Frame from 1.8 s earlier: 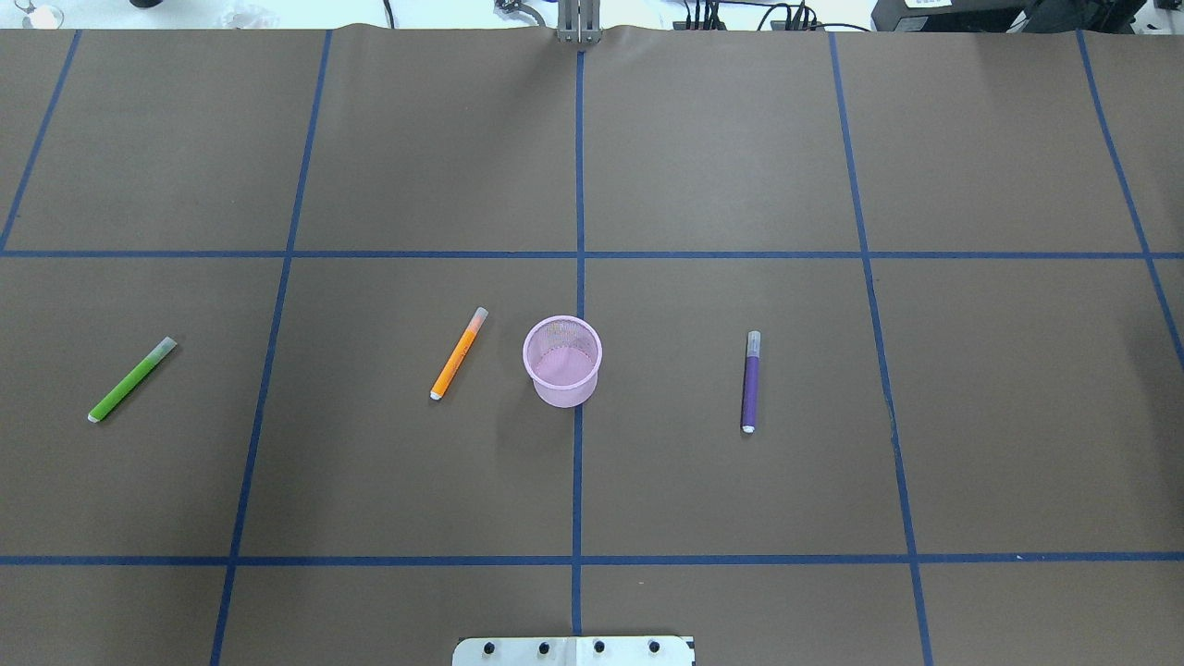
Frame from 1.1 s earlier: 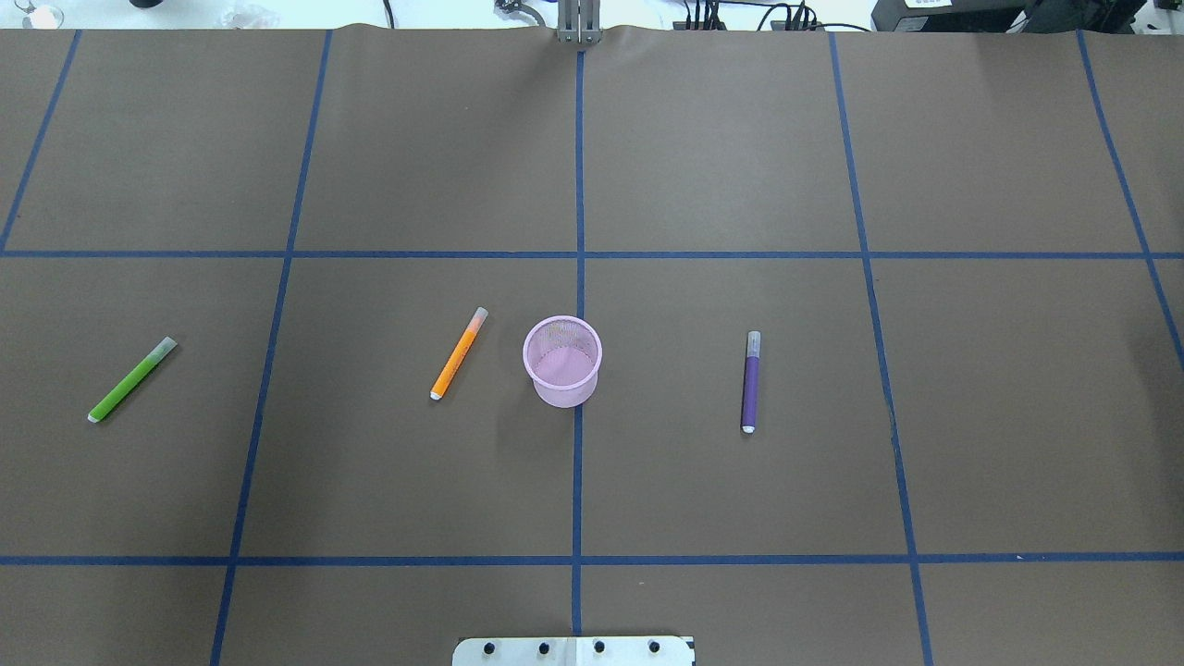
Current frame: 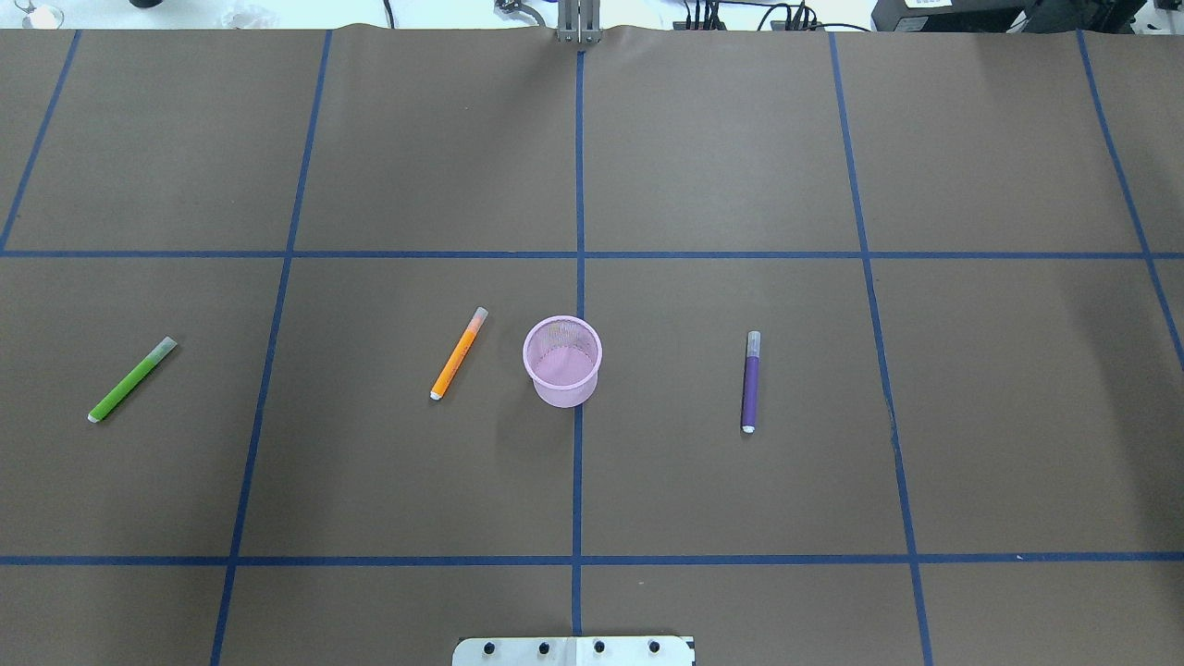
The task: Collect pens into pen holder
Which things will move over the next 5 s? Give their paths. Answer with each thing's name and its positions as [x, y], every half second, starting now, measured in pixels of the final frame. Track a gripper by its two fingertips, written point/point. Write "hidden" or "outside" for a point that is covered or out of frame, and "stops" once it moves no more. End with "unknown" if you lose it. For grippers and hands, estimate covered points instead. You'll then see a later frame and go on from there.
yellow pen: hidden [1145, 255] [966, 229] [819, 219] [706, 233] [596, 281] [581, 313] [563, 346] stops
robot's left gripper: outside outside outside outside outside/[13, 273] outside/[18, 267] outside/[19, 266] [5, 238]/[68, 255] [169, 257]/[234, 274] [280, 287]/[343, 308] [382, 296]/[437, 320]
robot's right gripper: outside [1145, 248]/[1158, 248] [975, 206]/[988, 211] [769, 207]/[781, 213] [658, 228]/[670, 235] [593, 273]/[606, 279] [584, 301]/[601, 309] [584, 305]/[617, 319] [691, 287]/[725, 297] [788, 291]/[821, 297] [849, 283]/[881, 287]

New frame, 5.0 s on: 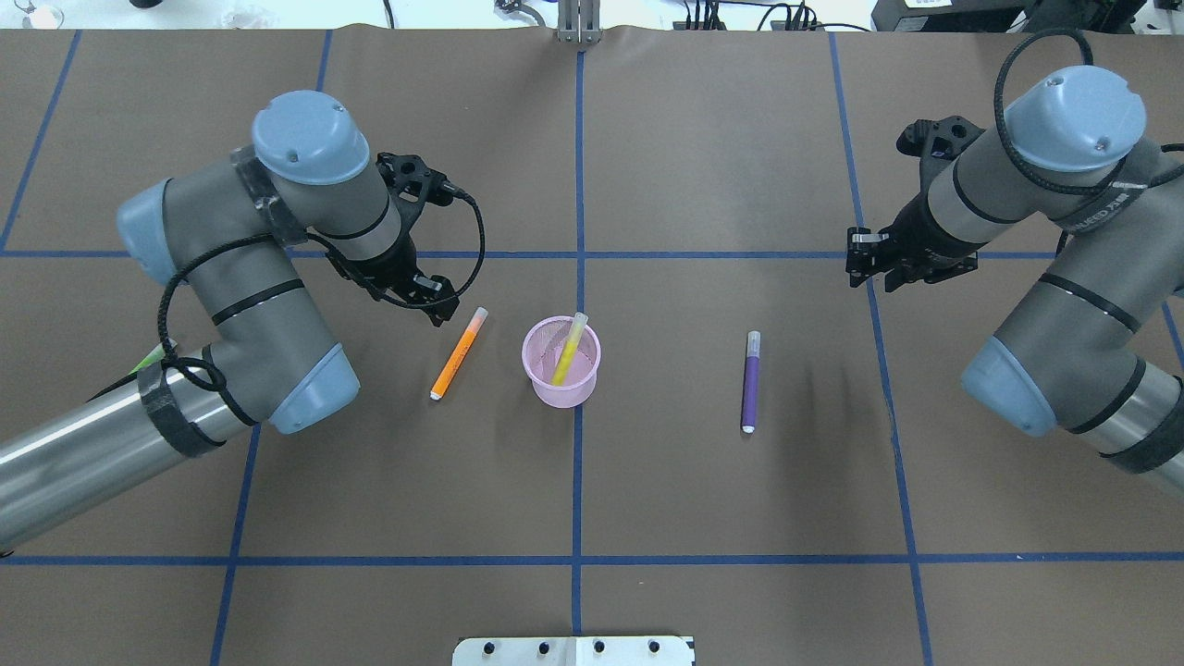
orange pen: [459, 353] [459, 353] [459, 353] [459, 353] [459, 353] [462, 350] [499, 308] [542, 259] [559, 265] [569, 284] [566, 324]
robot's left gripper: [382, 296]/[437, 320] [414, 321]/[463, 345] [431, 344]/[473, 365] [442, 350]/[476, 367] [445, 350]/[473, 364] [455, 353]/[466, 359] [486, 307]/[497, 312] [533, 260]/[546, 265] [567, 266]/[579, 272] [566, 289]/[578, 295] [561, 315]/[572, 321]
robot's right gripper: [849, 283]/[882, 287] [867, 284]/[899, 288] [869, 285]/[901, 289] [872, 285]/[904, 289] [874, 284]/[906, 288] [878, 285]/[909, 289] [882, 279]/[913, 283] [882, 278]/[913, 282] [883, 279]/[915, 283] [881, 279]/[914, 284] [866, 289]/[902, 294]

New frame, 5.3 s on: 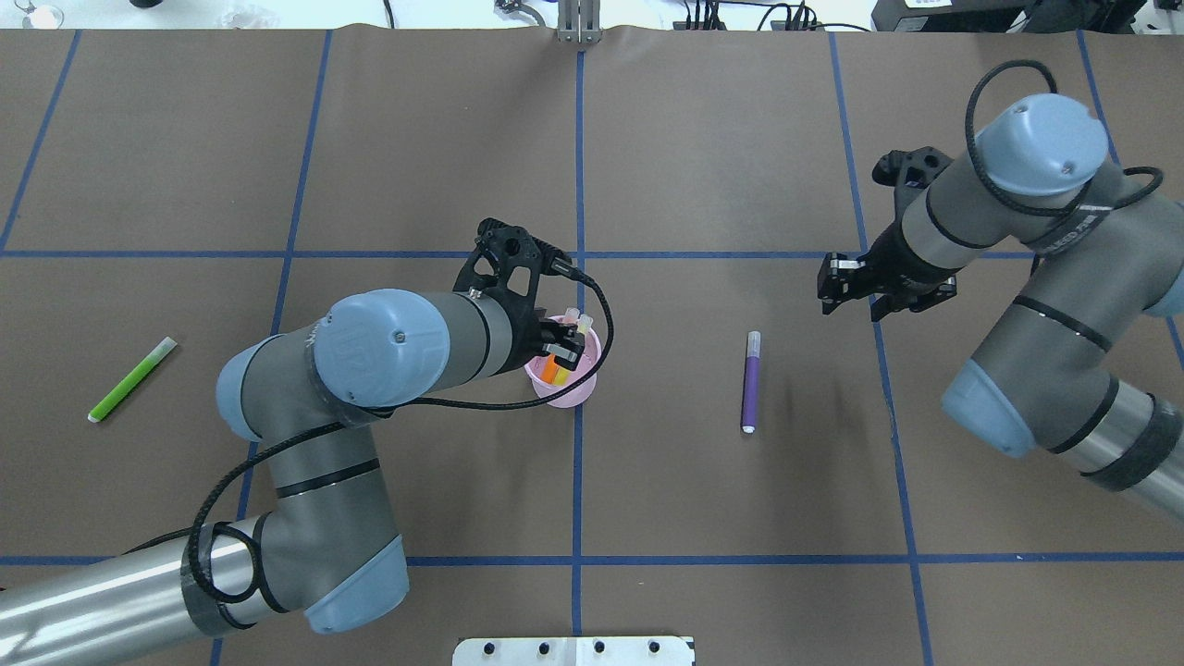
purple pen: [751, 381] [751, 381] [751, 381] [751, 381] [751, 381] [750, 380] [745, 375] [728, 342] [686, 302] [650, 297] [622, 308]
robot's left gripper: [548, 319]/[567, 328] [434, 316]/[501, 343] [349, 285]/[418, 308] [326, 263]/[398, 284] [323, 258]/[396, 279] [317, 256]/[390, 278] [304, 253]/[377, 277] [190, 260]/[254, 301] [117, 293]/[173, 341] stops
robot's right gripper: [828, 310]/[870, 315] [759, 344]/[815, 353] [745, 345]/[797, 354] [733, 355]/[780, 363] [737, 368]/[772, 374] [738, 374]/[767, 379] [742, 373]/[754, 375] [723, 334]/[735, 337] [676, 285]/[688, 289] [621, 287]/[634, 292] [591, 319]/[605, 324]

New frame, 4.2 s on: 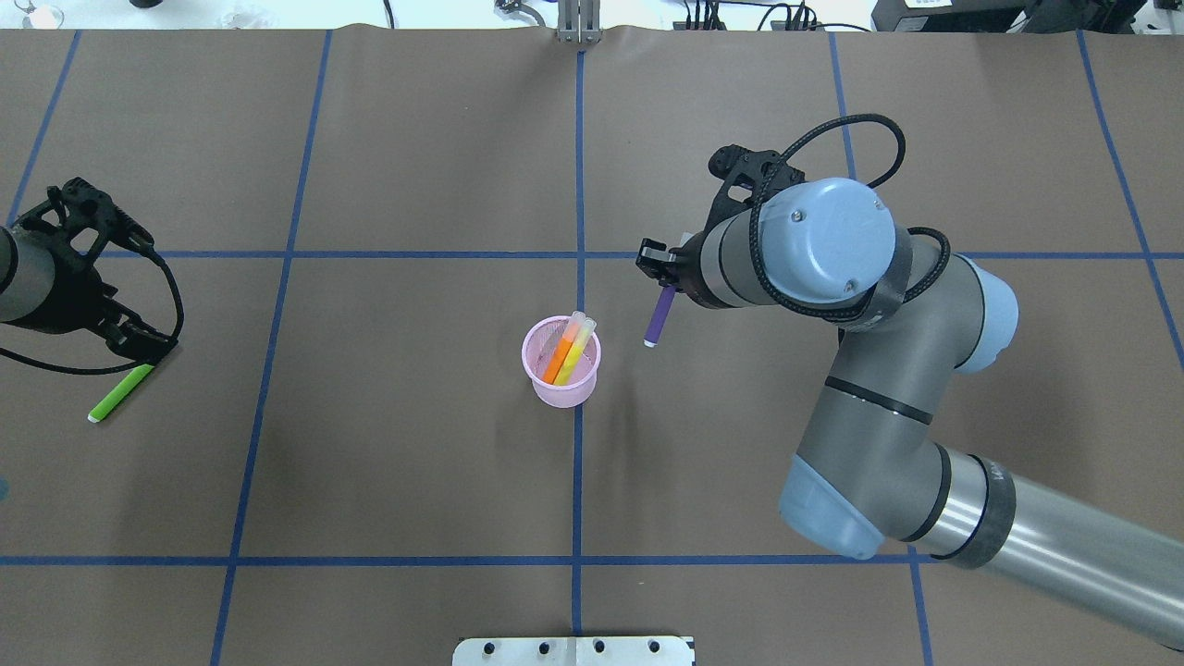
purple pen: [668, 290] [639, 301] [611, 312] [583, 322] [575, 339] [568, 353] stops
green pen: [131, 379] [131, 379] [131, 379] [131, 379] [131, 379] [131, 379] [131, 379] [131, 379] [134, 378] [151, 373] [168, 369]
robot's left gripper: [114, 299]/[169, 346] [111, 303]/[167, 349] [112, 301]/[167, 347] [108, 301]/[164, 346] [103, 304]/[159, 348] [95, 314]/[148, 360] [123, 326]/[166, 370] [123, 339]/[157, 377] [123, 346]/[153, 378] [136, 363]/[149, 377] [143, 368]/[150, 376]
robot's right gripper: [653, 278]/[666, 283] [607, 299]/[620, 304] [588, 329]/[601, 333] [578, 314]/[592, 319] [576, 313]/[589, 317] [557, 305]/[611, 323] [653, 261]/[725, 293] [846, 258]/[919, 276] [997, 259]/[1069, 267] [1065, 244]/[1137, 250] [1103, 241]/[1175, 247]

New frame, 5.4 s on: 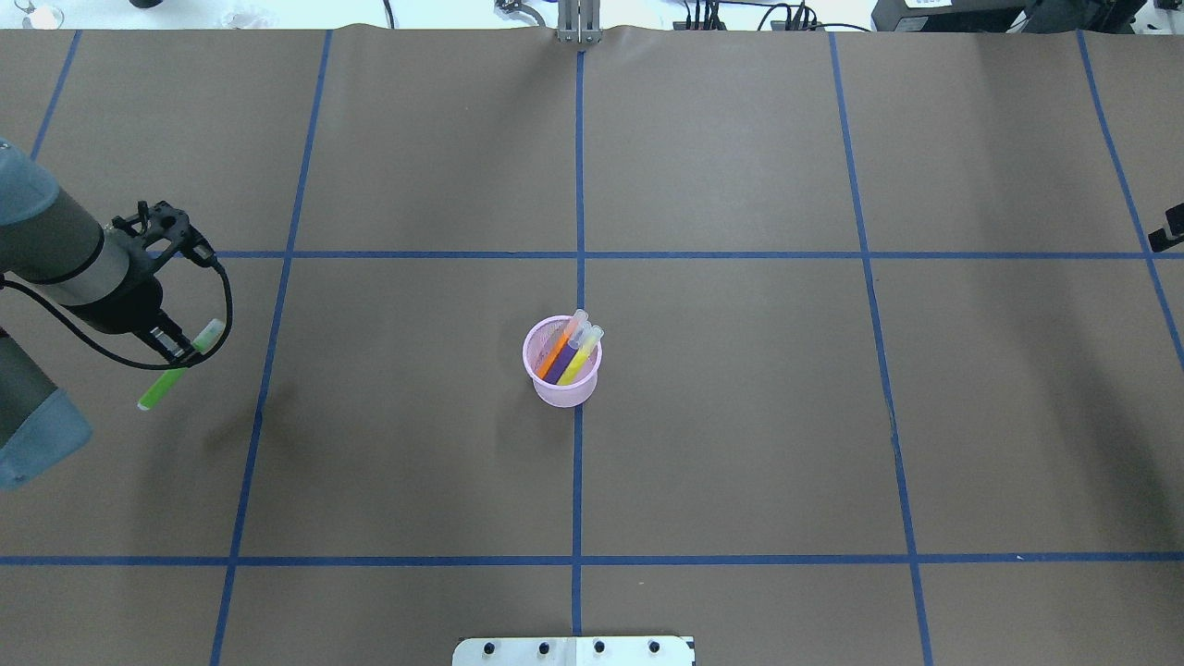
green pen: [181, 364] [315, 292] [461, 292] [556, 303] [567, 311] [553, 337] stops
robot's left gripper: [195, 348]/[203, 356] [314, 266]/[324, 273] [463, 280]/[475, 286] [560, 289]/[572, 296] [565, 289]/[579, 297] [490, 276]/[546, 306] [256, 280]/[321, 300] outside/[67, 285] outside outside outside
robot's right gripper: [1162, 246]/outside outside outside outside outside outside outside outside outside outside outside

